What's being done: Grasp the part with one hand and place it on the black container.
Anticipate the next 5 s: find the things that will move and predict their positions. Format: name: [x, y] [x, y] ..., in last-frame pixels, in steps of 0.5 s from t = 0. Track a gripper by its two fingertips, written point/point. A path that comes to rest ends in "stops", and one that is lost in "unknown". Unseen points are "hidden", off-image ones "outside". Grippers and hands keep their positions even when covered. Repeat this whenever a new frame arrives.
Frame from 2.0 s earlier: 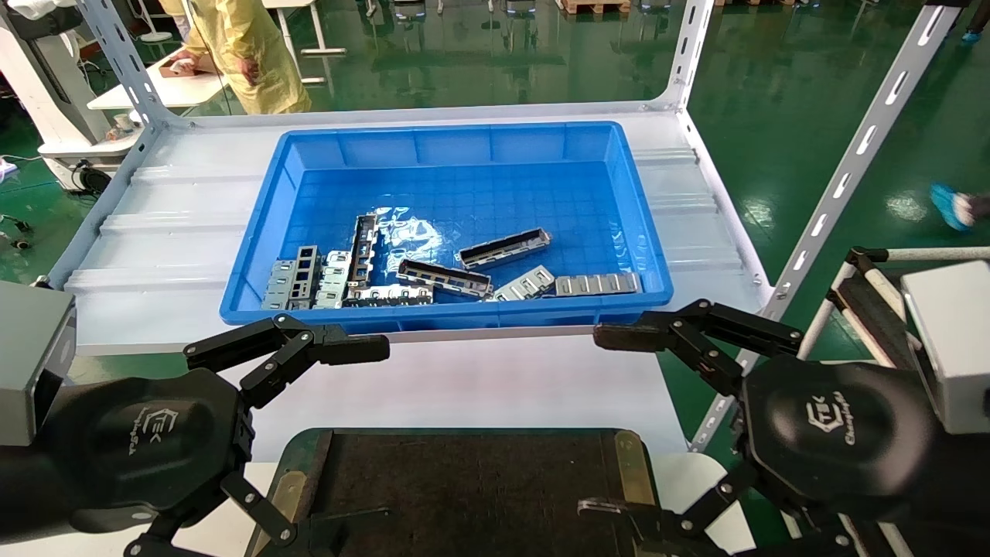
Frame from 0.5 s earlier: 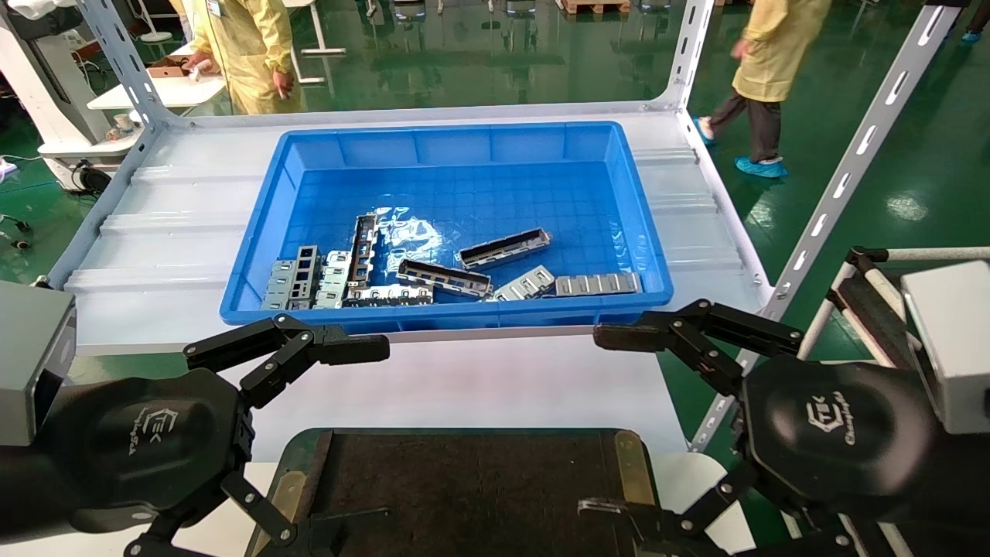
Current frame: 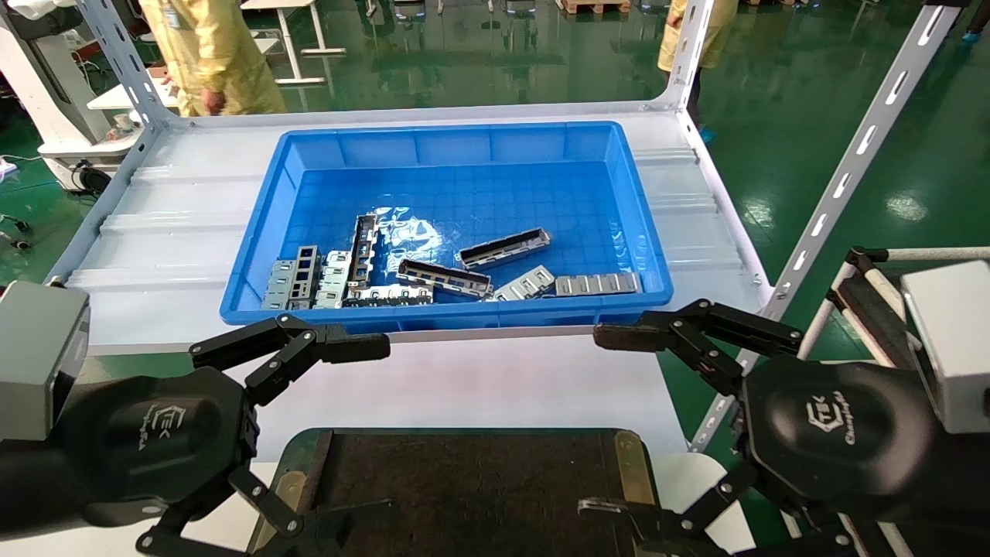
long silver metal part: [504, 248] [504, 248] [504, 248] [504, 248] [504, 248] [504, 248] [504, 248] [504, 248] [507, 243] [510, 227] [510, 227]
robot's left gripper: [384, 477]/[378, 352] [412, 421]/[397, 322] [439, 333]/[412, 262] [466, 269]/[434, 214] [487, 252]/[453, 204] [474, 243]/[438, 201] [479, 250]/[442, 209] [483, 256]/[448, 217] [477, 254]/[451, 225] [469, 245]/[457, 232] [468, 242]/[460, 233]
robot's right gripper: [645, 494]/[646, 359] [645, 494]/[646, 359] [645, 494]/[646, 359] [645, 494]/[646, 359] [645, 494]/[646, 359] [645, 494]/[646, 359] [645, 494]/[646, 359] [642, 490]/[643, 361] [629, 469]/[632, 374] [619, 438]/[621, 397] [617, 421]/[618, 412]

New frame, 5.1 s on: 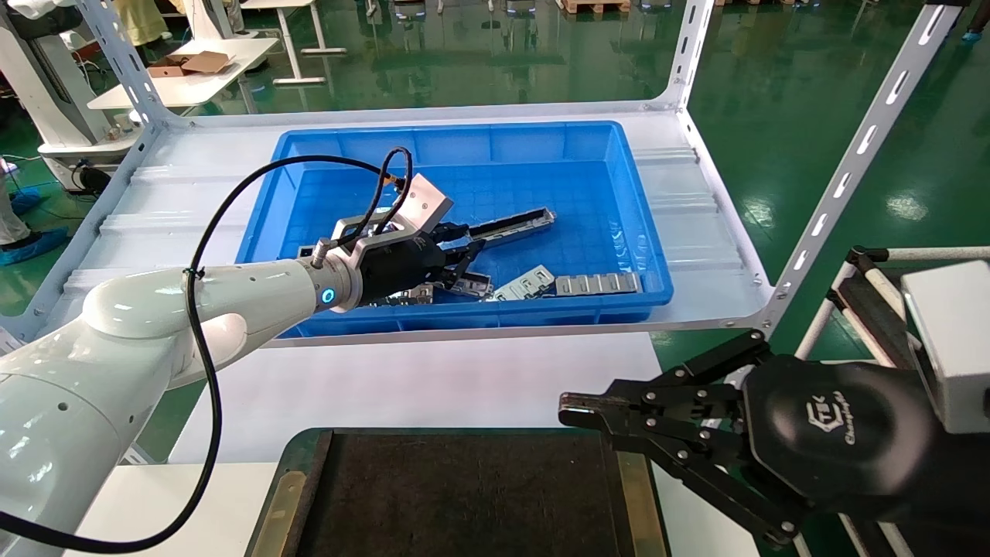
long silver metal part: [510, 227] [535, 202] [550, 229] [553, 335] [555, 440] [544, 508] [514, 516] [495, 501] [494, 499] [496, 487] [492, 487]
robot's left gripper: [469, 241]/[460, 232] [477, 217]/[468, 208] [510, 241]/[503, 229] [501, 333]/[496, 318] [486, 457]/[482, 440] [477, 537]/[470, 523] [468, 554]/[458, 545] [461, 546]/[450, 541] [468, 543]/[456, 540] [470, 532]/[459, 531] [471, 533]/[459, 533]

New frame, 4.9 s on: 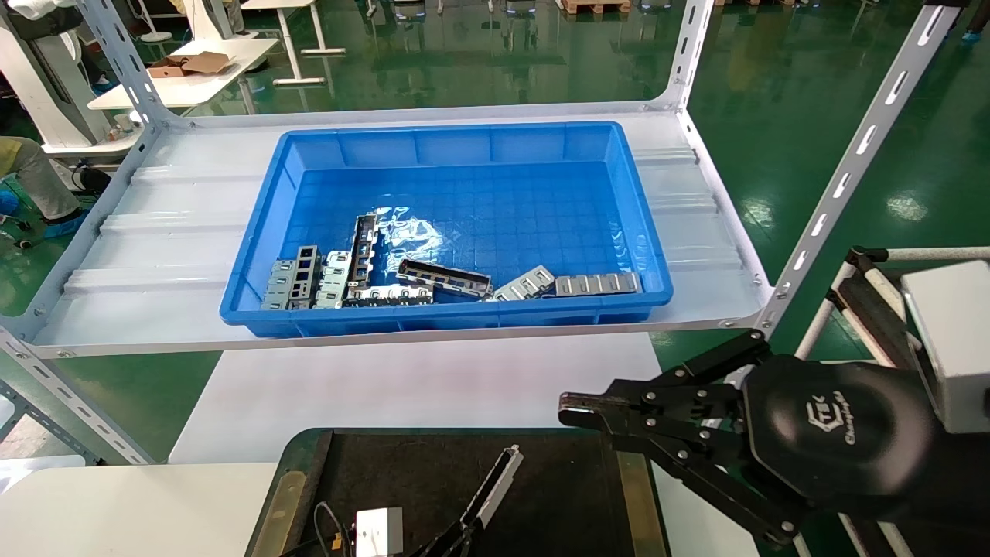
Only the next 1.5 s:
robot's left gripper: [470, 533]/[459, 532] [472, 533]/[461, 533] [479, 532]/[463, 532] [489, 516]/[457, 509]
robot's right gripper: [617, 420]/[618, 413] [617, 420]/[618, 413] [618, 427]/[618, 407] [623, 453]/[625, 385]

